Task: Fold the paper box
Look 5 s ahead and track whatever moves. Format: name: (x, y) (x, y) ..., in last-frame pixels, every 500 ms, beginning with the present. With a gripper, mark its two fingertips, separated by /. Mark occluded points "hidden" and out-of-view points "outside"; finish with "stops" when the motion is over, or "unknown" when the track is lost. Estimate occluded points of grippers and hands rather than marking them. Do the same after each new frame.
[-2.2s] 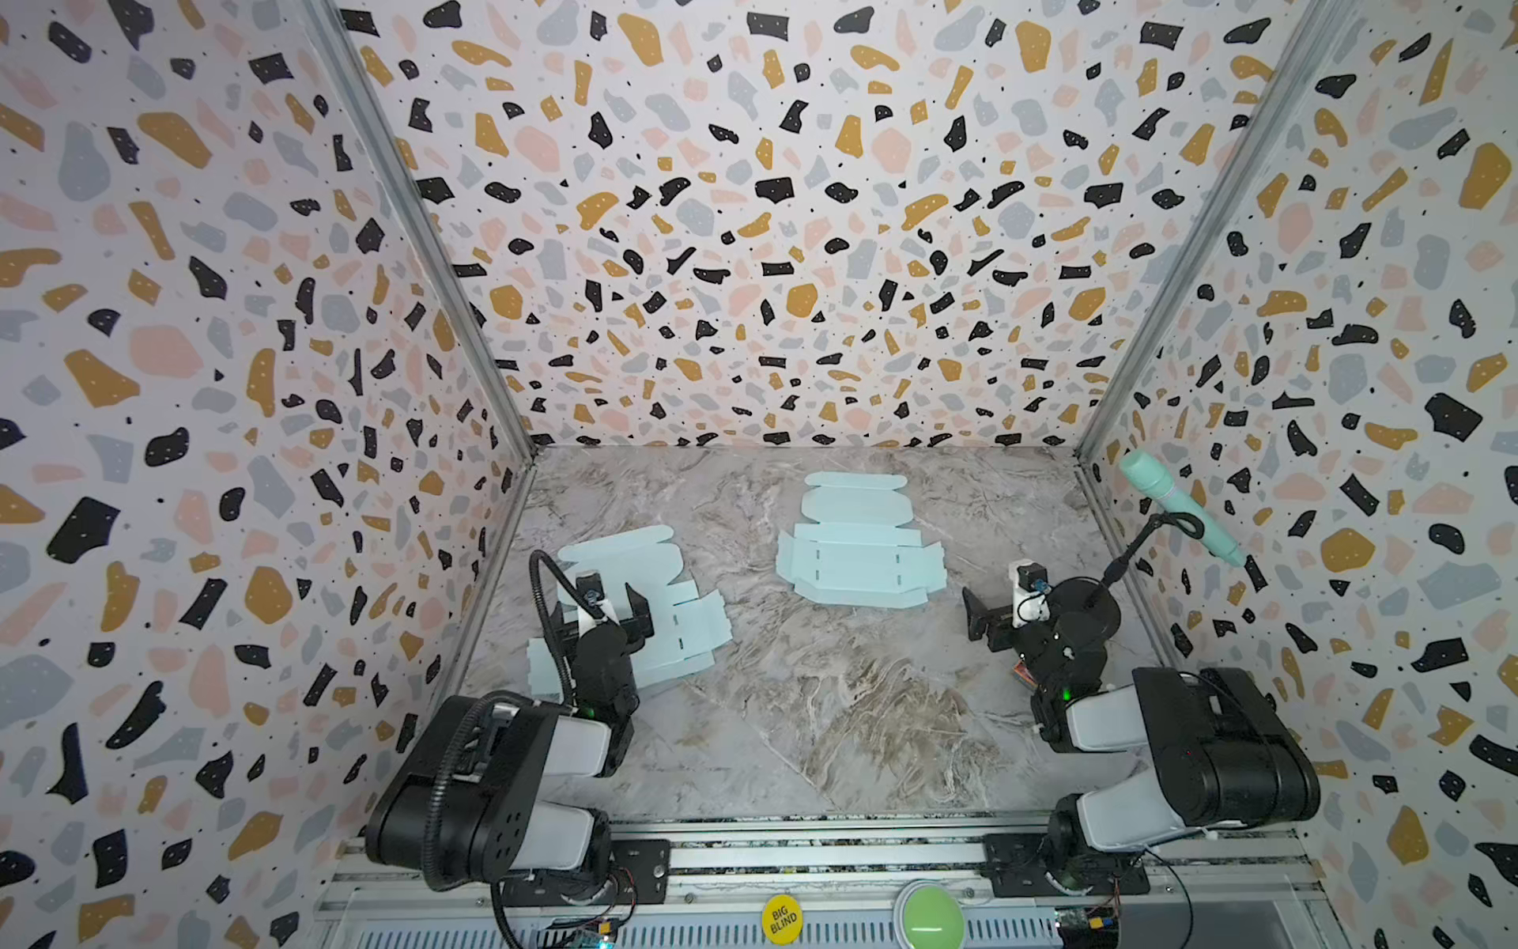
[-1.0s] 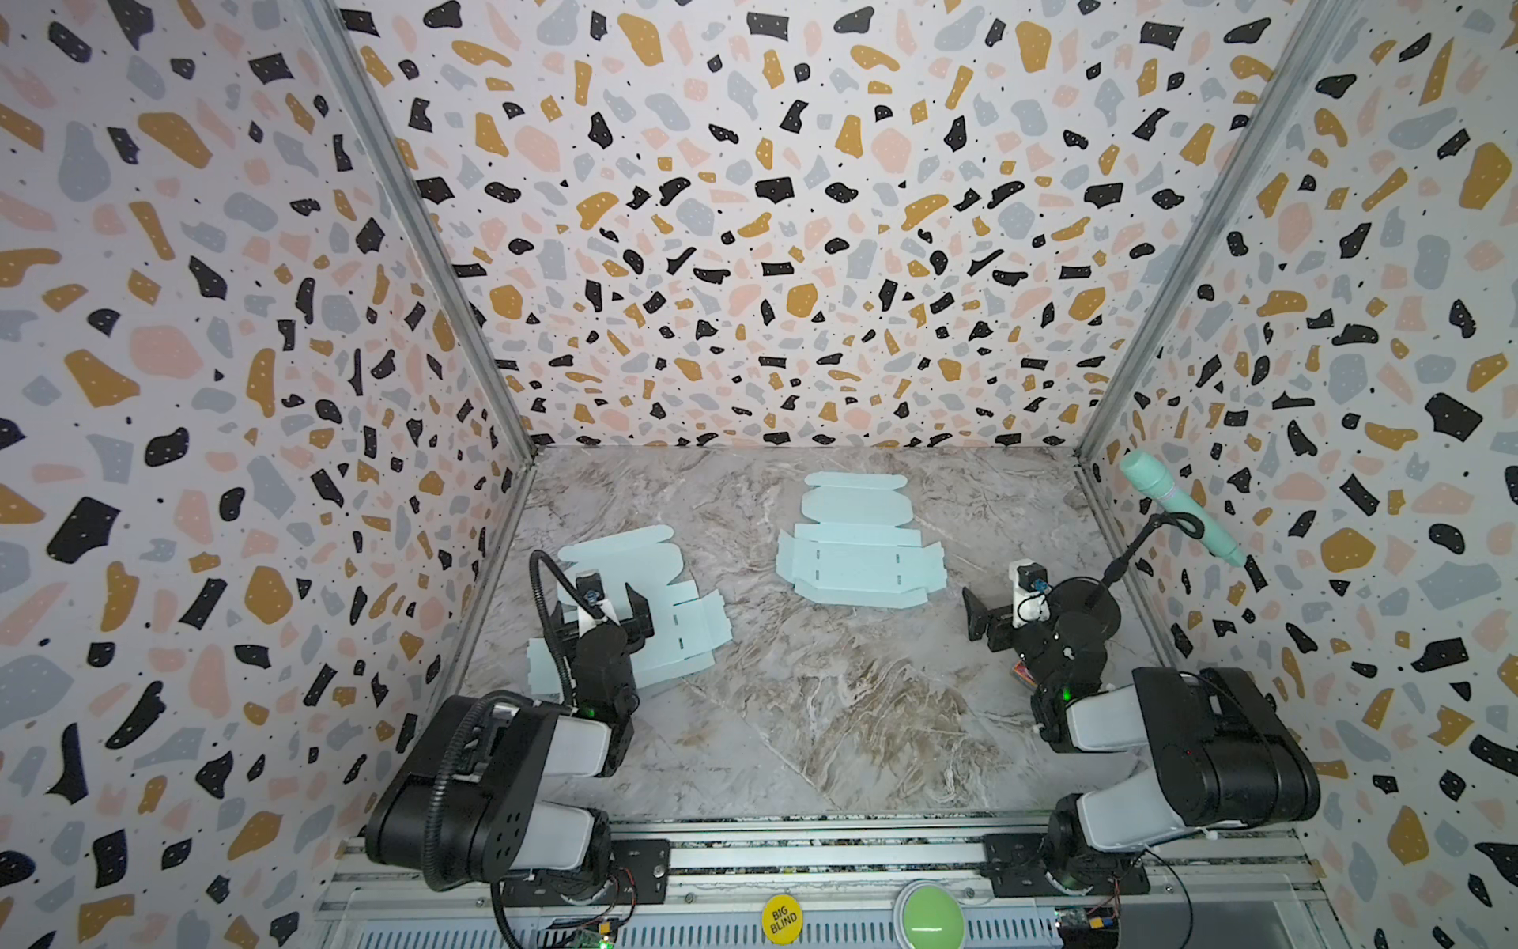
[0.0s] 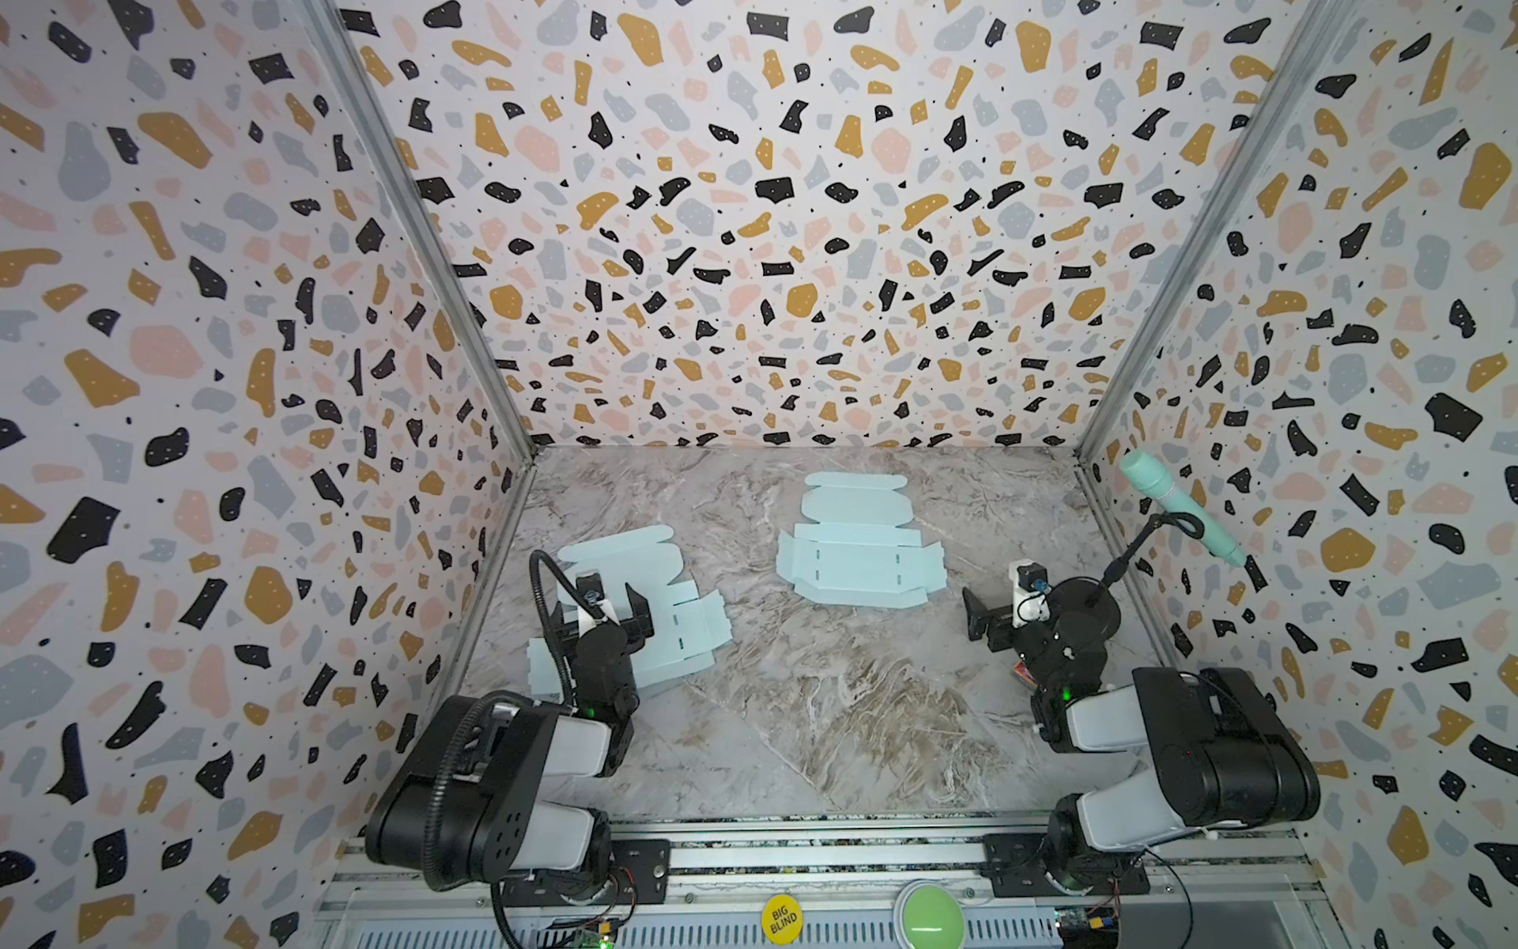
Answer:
light blue paper box blank: (631, 612) (631, 612) (631, 612) (631, 612) (631, 612) (626, 610) (642, 616) (671, 626) (675, 628) (679, 630) (693, 647)
robot's left gripper: (561, 604)/(624, 589) (563, 592)/(627, 578) (586, 574)/(649, 561) (635, 620)/(687, 599) (651, 655)/(706, 640) (664, 652)/(719, 643) (696, 653)/(750, 648) (737, 656)/(790, 653) (728, 665)/(783, 666) (713, 682)/(770, 686) (753, 686)/(807, 691)
robot's right gripper: (971, 591)/(1025, 579) (979, 586)/(1036, 577) (959, 578)/(1017, 566) (914, 573)/(967, 574) (837, 622)/(884, 613) (842, 606)/(891, 593) (875, 585)/(923, 577) (880, 606)/(926, 599) (875, 619)/(917, 615) (868, 628)/(907, 624) (868, 628)/(907, 623)

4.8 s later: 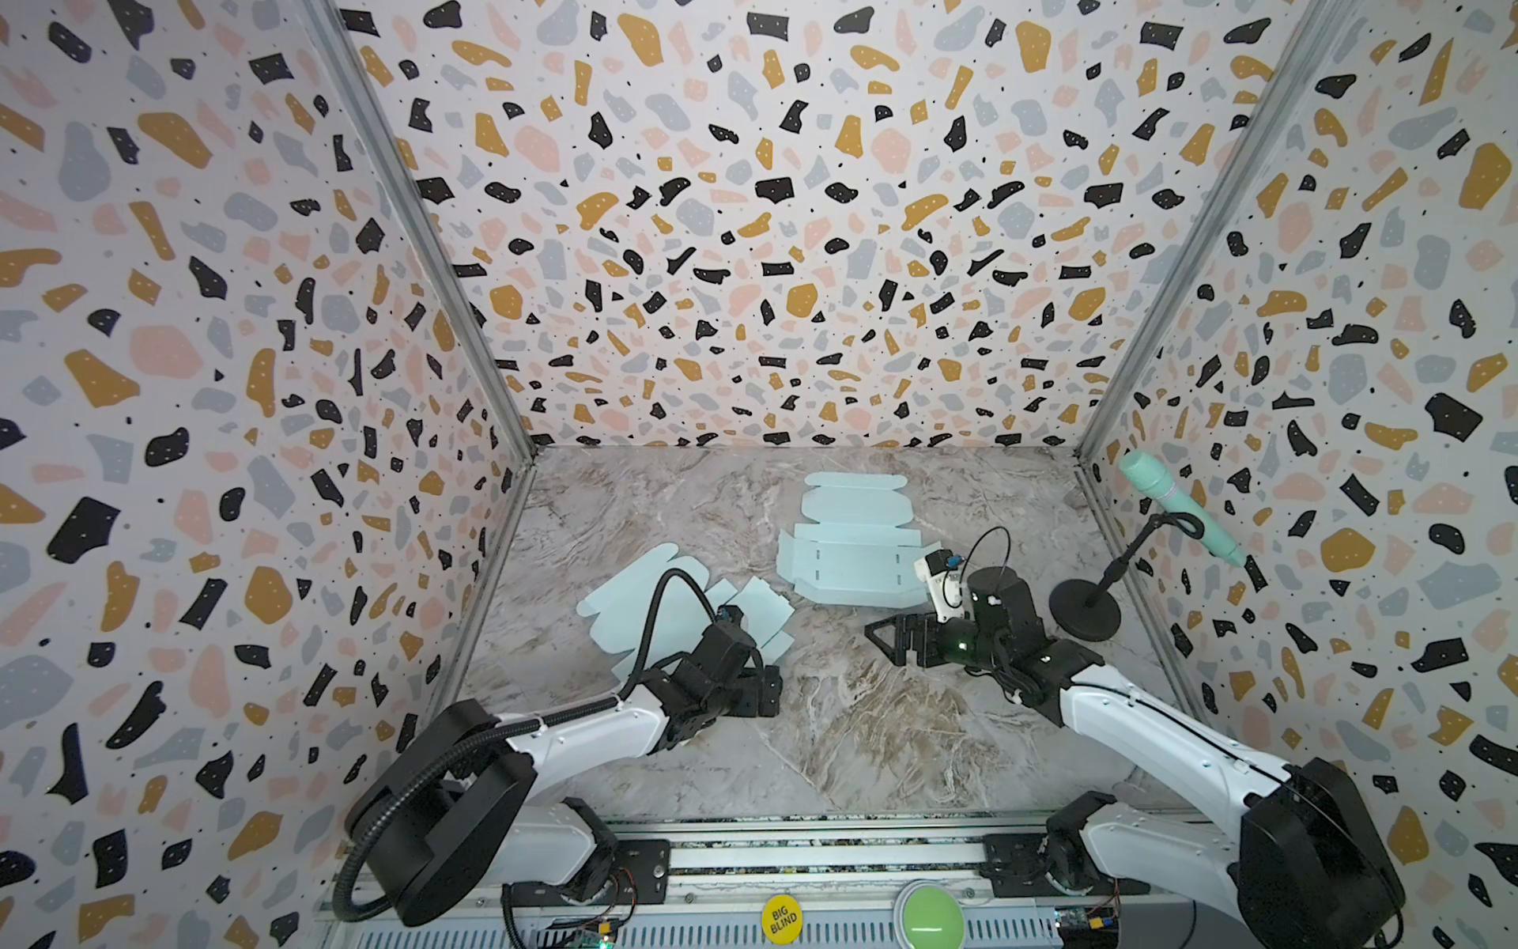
light blue paper box blank: (681, 631) (712, 671) (719, 681) (719, 681) (719, 681) (719, 681) (719, 681) (719, 681) (721, 681) (723, 690) (727, 700)
robot's left gripper: (726, 684)/(781, 687) (792, 693)/(845, 700) (765, 663)/(819, 666) (727, 692)/(751, 693) (741, 703)/(765, 705) (762, 716)/(790, 718) (780, 719)/(809, 722) (767, 678)/(798, 683) (728, 688)/(759, 691) (735, 711)/(765, 715) (743, 723)/(771, 727)
robot's right gripper: (868, 628)/(907, 624) (871, 626)/(910, 623) (869, 645)/(905, 644) (837, 672)/(868, 674) (839, 670)/(869, 673) (857, 661)/(885, 664) (860, 663)/(890, 666) (852, 661)/(884, 666) (828, 675)/(857, 682) (812, 682)/(837, 688) (812, 702)/(824, 704)

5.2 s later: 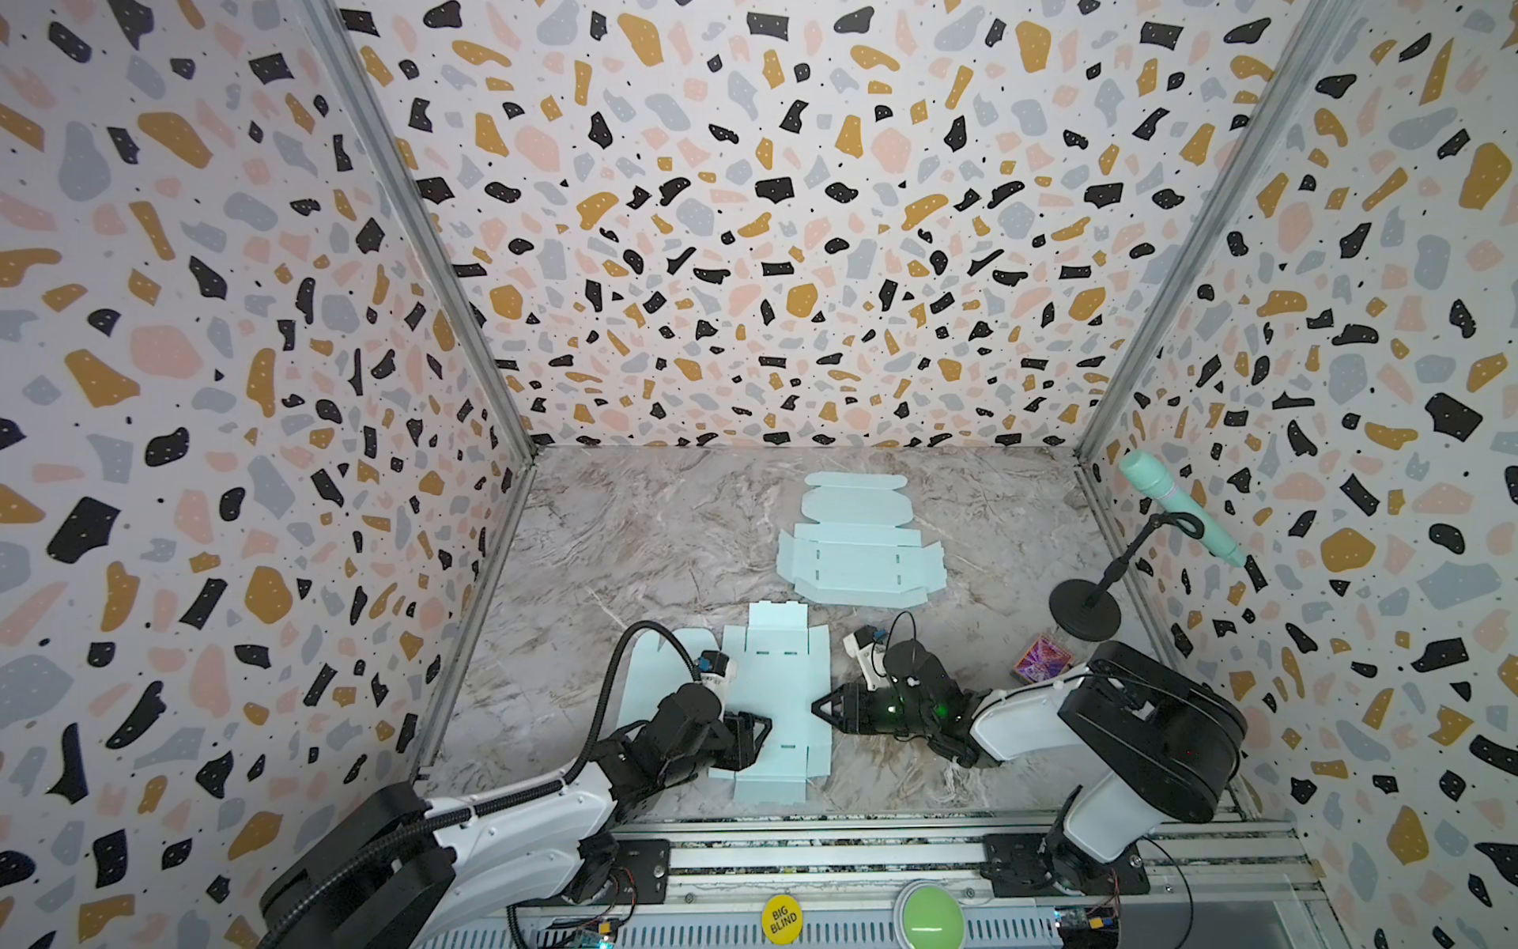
light blue paper box blank: (728, 705) (730, 705) (732, 705) (774, 683) (818, 676) (824, 679) (823, 683) (821, 687) (824, 693) (828, 700) (811, 709)
robot's left gripper: (743, 723)/(770, 726) (746, 725)/(772, 728) (746, 729)/(770, 732) (753, 712)/(777, 715) (764, 699)/(788, 702) (753, 696)/(775, 699) (757, 706)/(775, 709) (757, 713)/(771, 715) (766, 717)/(780, 719) (786, 711)/(795, 712) (811, 618)/(812, 618)
robot's right gripper: (810, 705)/(820, 707) (815, 704)/(820, 705) (817, 707)/(817, 707) (857, 678)/(857, 678) (893, 676)/(894, 676) (881, 677)/(896, 676) (883, 674)/(886, 674) (888, 670)/(891, 670) (892, 675)/(896, 674) (903, 668)/(904, 668) (888, 668)/(889, 668)

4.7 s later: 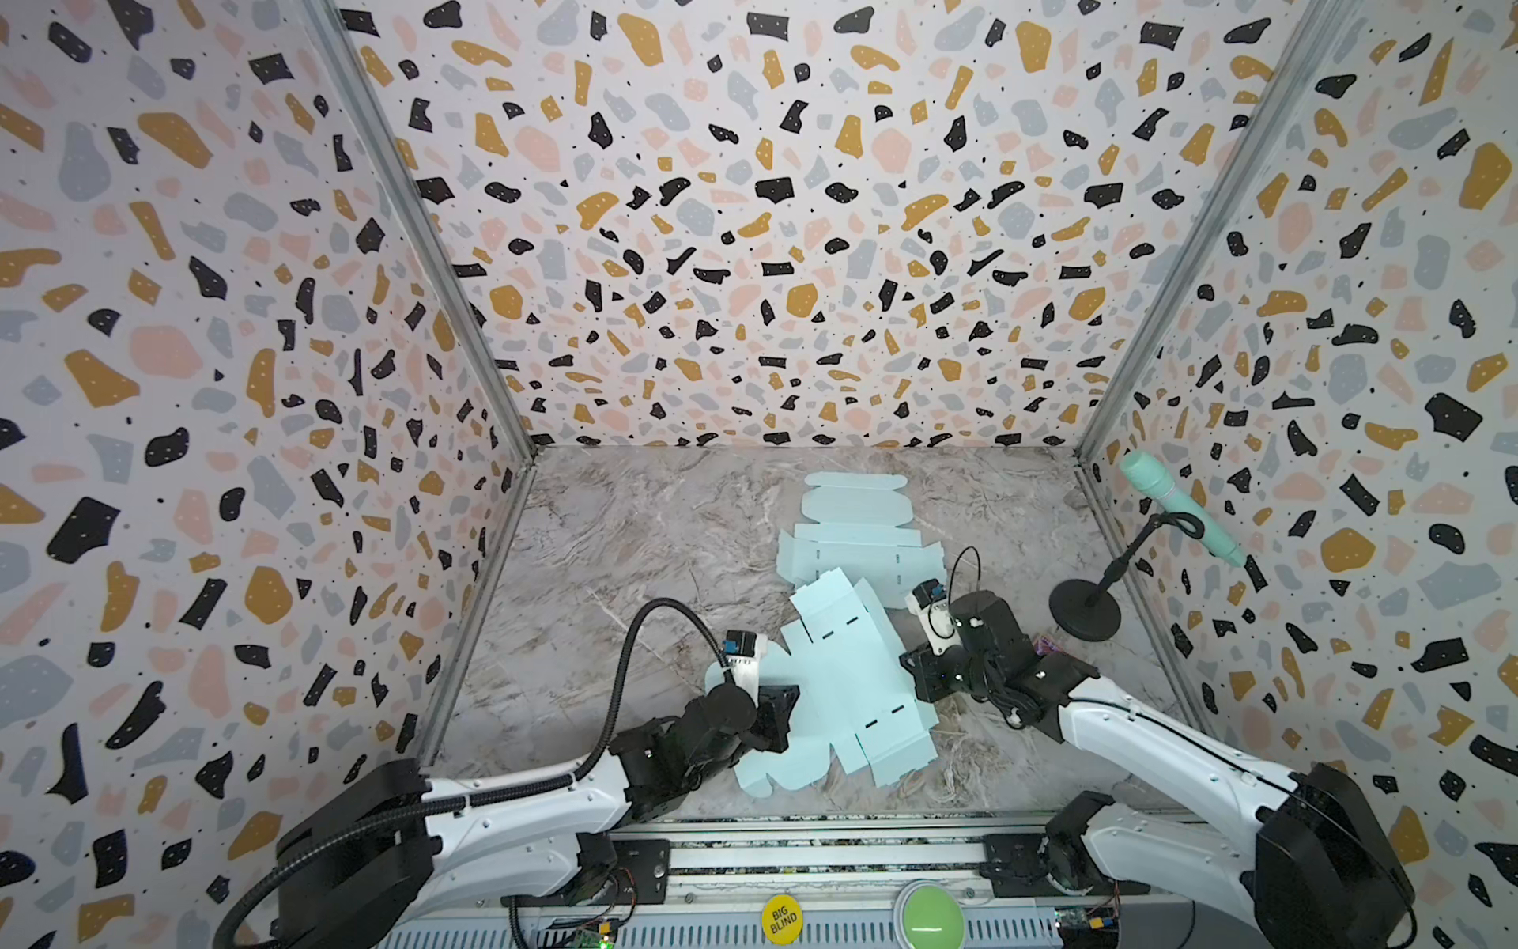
light blue paper box blank: (825, 695) (809, 711) (803, 717) (798, 719) (801, 715) stops
robot's left gripper: (795, 689)/(798, 690) (812, 607)/(813, 607) (820, 593)/(820, 593) (838, 587)/(839, 587) (821, 583)/(822, 583) (835, 585)/(836, 585) (831, 605)/(831, 605) (844, 629)/(844, 629) (804, 655)/(813, 659) (733, 641)/(768, 647) (752, 650)/(783, 659)

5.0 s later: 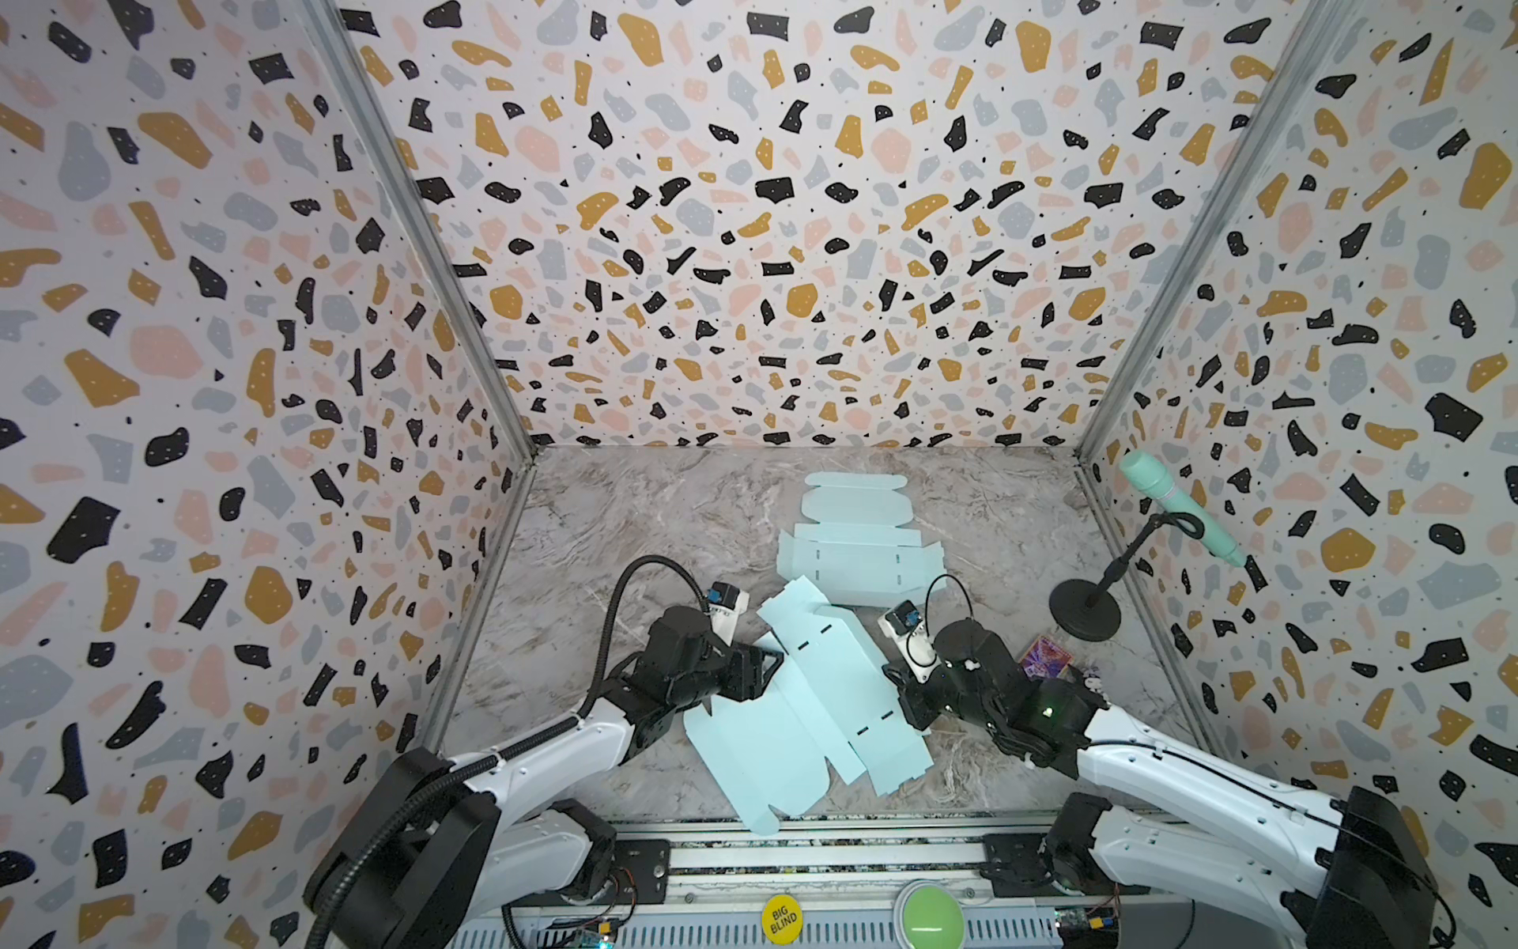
robot's left gripper: (752, 650)/(783, 659) (771, 655)/(796, 666) (780, 665)/(802, 679) (778, 650)/(802, 664) (784, 670)/(805, 683) (765, 636)/(786, 644) (702, 566)/(725, 566) (717, 586)/(737, 586) (747, 613)/(767, 618) (756, 623)/(777, 629) (756, 634)/(778, 641)
robot's right gripper: (882, 668)/(883, 668) (883, 668)/(883, 668) (883, 669)/(883, 668) (880, 671)/(881, 671) (880, 673)/(880, 673) (872, 670)/(873, 670) (859, 662)/(859, 661) (846, 646)/(847, 645) stops

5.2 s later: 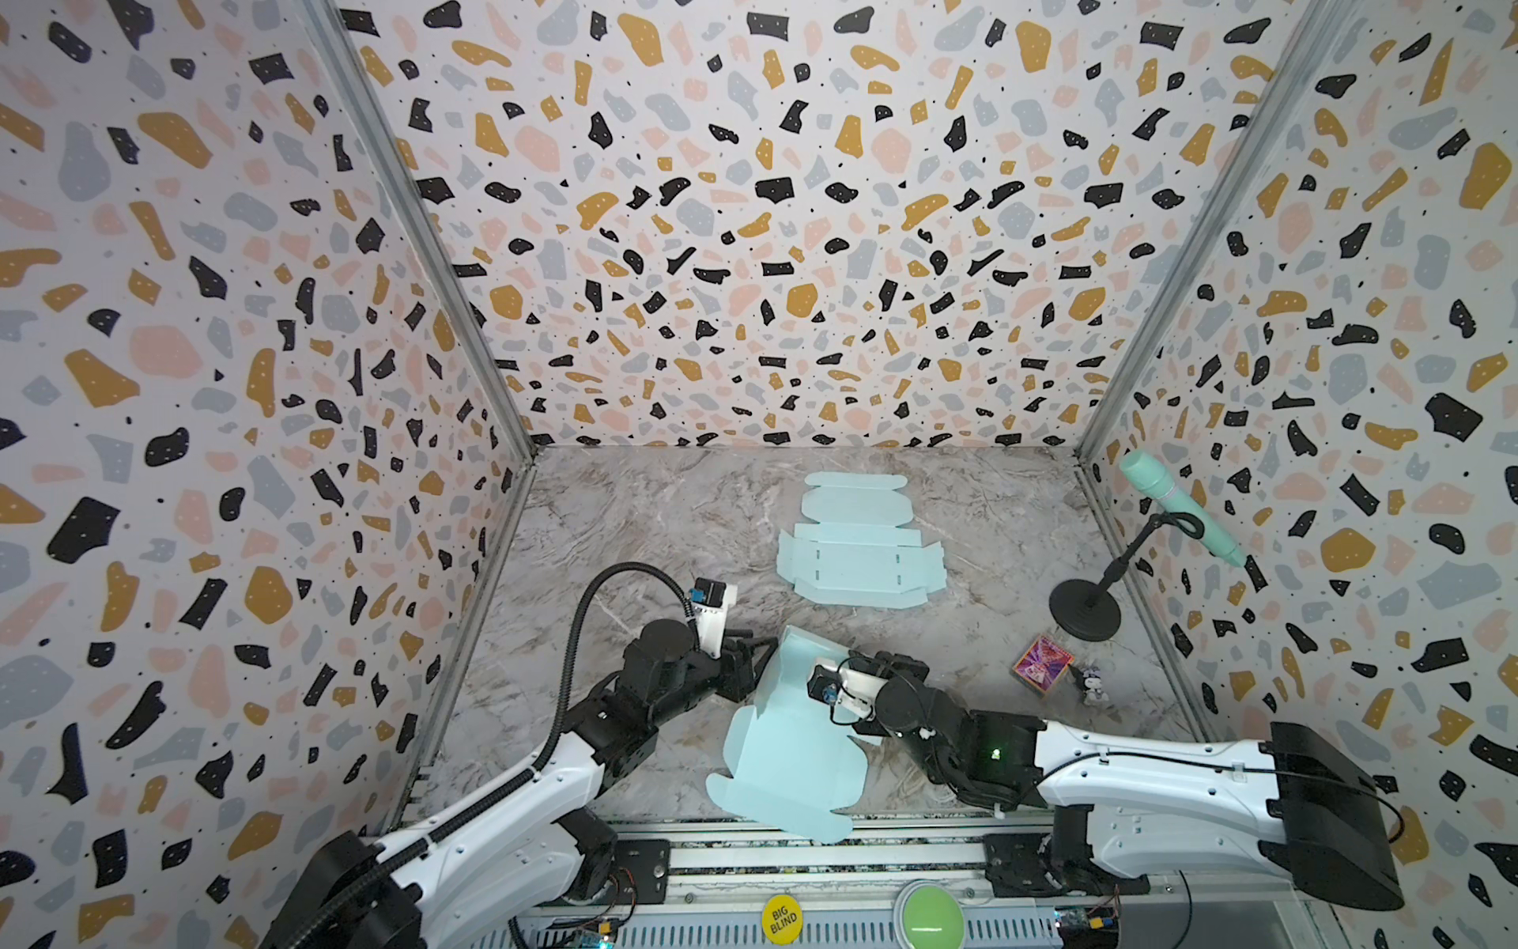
robot's left gripper: (755, 636)/(778, 644) (740, 658)/(764, 666) (736, 674)/(759, 681) (734, 688)/(756, 694) (736, 691)/(760, 700) (741, 697)/(766, 706) (747, 687)/(766, 695) (756, 684)/(766, 689) stops
robot's right gripper: (847, 654)/(848, 653) (838, 664)/(838, 663) (835, 660)/(835, 659) (827, 673)/(827, 673) (821, 680)/(822, 679) (819, 684)/(819, 683) (817, 687)/(817, 687) (816, 688)/(816, 688) (796, 721)/(806, 693) (809, 700)/(836, 661) (790, 627)/(814, 609)

